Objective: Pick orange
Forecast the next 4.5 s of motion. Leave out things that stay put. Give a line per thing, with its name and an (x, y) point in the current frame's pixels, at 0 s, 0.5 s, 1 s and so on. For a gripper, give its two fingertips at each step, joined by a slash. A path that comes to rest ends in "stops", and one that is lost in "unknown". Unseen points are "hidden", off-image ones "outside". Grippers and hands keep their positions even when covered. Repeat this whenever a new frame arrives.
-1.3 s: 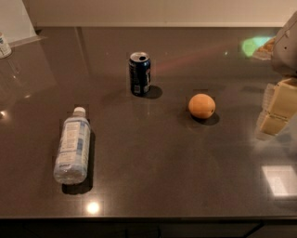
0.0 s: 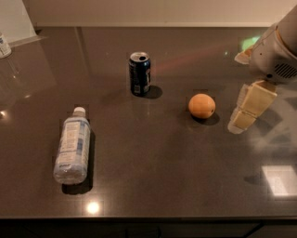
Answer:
orange: (202, 106) (202, 106) (202, 106) (202, 106) (202, 105) (203, 105) (204, 104) (211, 89) (215, 76) (218, 68)
robot gripper: (233, 131)/(235, 59) (221, 134)/(223, 67) (212, 135)/(215, 74) (208, 136)/(210, 78) (204, 131)/(207, 82) (202, 123)/(204, 87) (199, 116)/(201, 92) (206, 103)/(208, 78) (210, 91)/(213, 63) (213, 83)/(214, 54)

